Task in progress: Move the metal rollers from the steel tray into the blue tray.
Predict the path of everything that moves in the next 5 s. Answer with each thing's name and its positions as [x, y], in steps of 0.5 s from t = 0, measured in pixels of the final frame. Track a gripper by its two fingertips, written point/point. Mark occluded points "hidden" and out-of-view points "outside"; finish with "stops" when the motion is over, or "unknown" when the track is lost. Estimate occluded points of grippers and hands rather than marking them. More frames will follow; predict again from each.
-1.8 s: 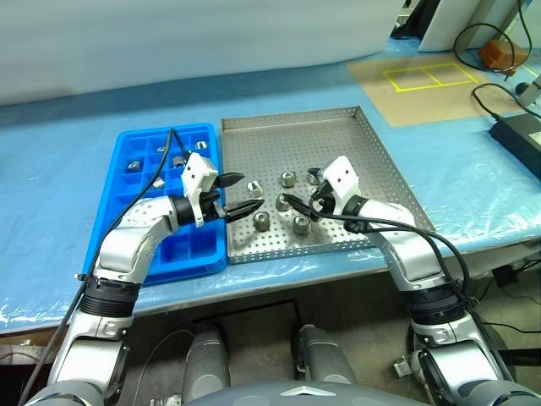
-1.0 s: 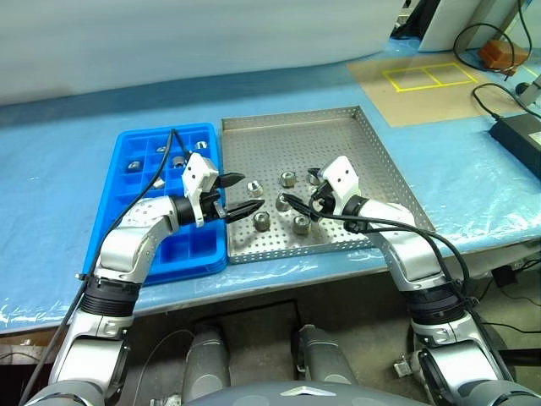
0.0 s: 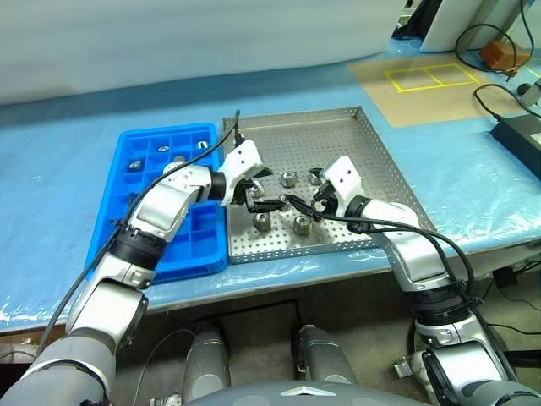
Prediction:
metal roller: [262, 222] [261, 221] [261, 221] [261, 219] [247, 206] [200, 190] [149, 188] [140, 190] [146, 193] hidden hidden
metal roller: [285, 202] [284, 202] [283, 202] [282, 202] [281, 203] [284, 203] [295, 203] [300, 204] [299, 204] [294, 203] [290, 203]
metal roller: [303, 225] [301, 225] [300, 225] [300, 225] [299, 226] [301, 225] [313, 227] [318, 228] [317, 228] [313, 227] [308, 225]
metal roller: [289, 179] [288, 179] [287, 180] [287, 180] [286, 180] [286, 179] hidden hidden hidden [300, 179] [295, 179]
left gripper: [274, 173]/[286, 203] [272, 193]/[277, 223] [271, 206]/[273, 235] [272, 208]/[272, 232] [258, 198]/[260, 218] [210, 179]/[217, 197] [155, 178]/[167, 191] [145, 182]/[157, 191] [177, 166]/[192, 177] [232, 148]/[249, 167] [246, 164]/[258, 180]
right gripper: [309, 171]/[285, 195] [318, 177]/[292, 200] [324, 180]/[297, 202] [325, 180]/[298, 201] [317, 175]/[291, 198] [277, 166]/[257, 195] [236, 163]/[223, 197] [232, 164]/[220, 199] [255, 162]/[240, 195] [287, 158]/[269, 188] [300, 163]/[279, 192]

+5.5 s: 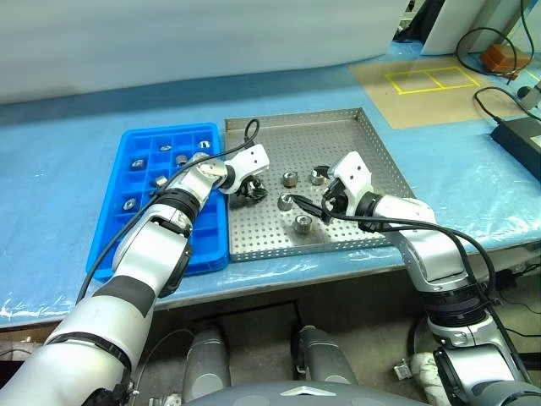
metal roller: [130, 205] [131, 203] hidden hidden [151, 189] [152, 189] [156, 188] hidden [139, 198] [132, 202] [127, 206]
metal roller: [255, 185] [252, 181] [207, 133] [165, 169] [139, 212] [136, 228] [140, 236] hidden [126, 252] [118, 257] [115, 260]
metal roller: [286, 202] [286, 202] [286, 202] [294, 203] [302, 205] [303, 205] [305, 205] [297, 203] [290, 202] [284, 199] [279, 196]
metal roller: [303, 224] [303, 224] [304, 225] [312, 227] [319, 229] [321, 231] [322, 230] [314, 228] [306, 226] [302, 225] [298, 224]
left gripper: [260, 179]/[267, 194] [257, 175]/[265, 188] [213, 121]/[226, 132] [170, 157]/[183, 169] [144, 201]/[157, 213] [143, 213]/[158, 225] [155, 202]/[174, 218] [205, 192]/[221, 213] [264, 190]/[276, 212] [283, 189]/[296, 210] [286, 187]/[299, 209]
right gripper: [314, 168]/[288, 195] [313, 168]/[288, 194] [298, 160]/[276, 188] [262, 164]/[248, 198] [231, 172]/[224, 209] [225, 176]/[220, 213] [239, 175]/[231, 211] [276, 184]/[263, 217] [314, 190]/[296, 219] [331, 192]/[309, 219] [339, 194]/[315, 219]

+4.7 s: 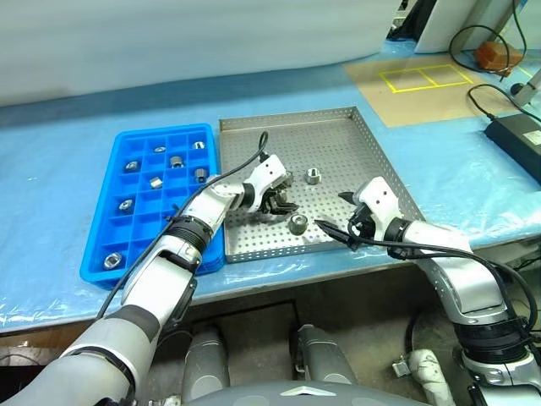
metal roller: [127, 206] [127, 206] [126, 206] [124, 206] hidden hidden hidden [152, 191] [140, 196] stops
metal roller: [113, 261] [117, 260] [116, 260] [116, 260] [123, 254] [131, 248] [134, 245] [138, 243] hidden hidden hidden
metal roller: [280, 197] [279, 195] [275, 194] [257, 193] [188, 191] hidden hidden hidden hidden hidden hidden
metal roller: [298, 224] [298, 224] [298, 224] [299, 225] [307, 226] [314, 228] [316, 228] [318, 228] [309, 225] stops
metal roller: [287, 178] [287, 178] [286, 178] [285, 178] hidden hidden hidden [309, 180] [298, 180] stops
metal roller: [314, 176] [314, 176] [313, 176] [313, 176] hidden hidden hidden hidden [326, 178] stops
left gripper: [287, 186]/[299, 207] [285, 188]/[298, 210] [279, 187]/[288, 201] [262, 186]/[272, 200] [192, 185]/[205, 196] [181, 192]/[196, 203] [201, 188]/[215, 202] [220, 184]/[234, 201] [244, 197]/[256, 215] [250, 200]/[262, 219] [257, 204]/[269, 223]
right gripper: [338, 195]/[314, 221] [340, 194]/[315, 218] [334, 190]/[311, 216] [316, 179]/[295, 209] [254, 167]/[242, 202] [248, 172]/[240, 208] [271, 179]/[261, 214] [293, 186]/[283, 219] [300, 199]/[292, 226] [301, 204]/[293, 225] [301, 209]/[294, 225]

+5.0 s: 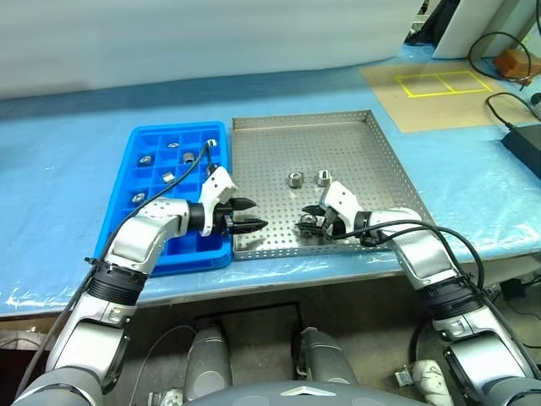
metal roller: [139, 198] [138, 197] [143, 194] [145, 193] hidden hidden hidden hidden hidden [143, 194] [148, 191]
metal roller: [308, 223] [273, 211] [233, 200] [216, 200] [215, 209] [212, 215] [214, 214] [215, 214] [215, 214] [218, 213] [221, 213]
metal roller: [296, 179] hidden hidden hidden hidden [296, 179] [298, 178] [263, 178] [228, 177] [208, 183] [199, 179]
metal roller: [324, 178] [326, 178] [332, 180] [335, 180] hidden hidden hidden hidden hidden hidden [337, 180]
left gripper: [257, 204]/[269, 223] [213, 184]/[227, 204] [173, 173]/[191, 191] [168, 170]/[187, 186] [194, 173]/[210, 189] [210, 172]/[226, 189] [210, 172]/[225, 189] [192, 171]/[208, 187] [175, 171]/[191, 186] [149, 176]/[170, 191] [149, 177]/[170, 191]
right gripper: [301, 209]/[294, 225] [265, 197]/[260, 214] [224, 187]/[220, 206] [226, 179]/[221, 198] [274, 166]/[261, 189] [300, 162]/[284, 183] [297, 171]/[286, 186] [259, 169]/[252, 187] [222, 167]/[219, 188] [205, 174]/[200, 194] [199, 170]/[191, 188]

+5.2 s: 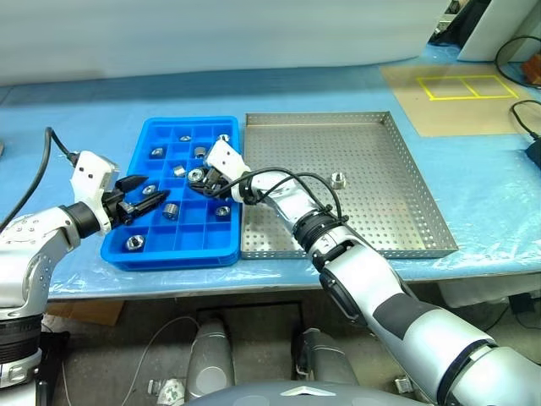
metal roller: [150, 190] [150, 190] hidden hidden hidden hidden hidden [145, 190] [155, 187] stops
metal roller: [135, 243] [135, 243] [131, 244] hidden hidden hidden hidden [132, 244] [140, 237] stops
metal roller: [171, 211] [171, 211] hidden [154, 219] [155, 218] [159, 216] [163, 214] [167, 211] [176, 207] stops
metal roller: [222, 212] [222, 212] [220, 212] [209, 214] [208, 214] [211, 213] [216, 212] [220, 211] [227, 209] stops
metal roller: [196, 177] [197, 188] [193, 192] hidden hidden hidden hidden [193, 189] hidden [208, 184] [203, 185]
metal roller: [337, 180] [337, 180] [332, 179] [320, 176] [323, 173] [289, 175] [245, 179] [200, 183] [195, 209] [200, 227] [199, 235]
left gripper: [149, 178]/[170, 191] [156, 178]/[178, 192] [194, 176]/[211, 191] [220, 172]/[235, 188] [223, 174]/[237, 189] [202, 176]/[218, 193] [177, 179]/[195, 198] [151, 181]/[172, 202] [153, 178]/[174, 197] [164, 172]/[184, 191] [183, 165]/[201, 183]
right gripper: [196, 168]/[188, 185] [203, 175]/[189, 190] [276, 144]/[258, 167] [324, 153]/[304, 172] [327, 165]/[312, 179] [290, 168]/[278, 184] [245, 170]/[236, 189] [200, 173]/[194, 194] [203, 180]/[199, 206] [221, 174]/[215, 205] [247, 156]/[233, 188]

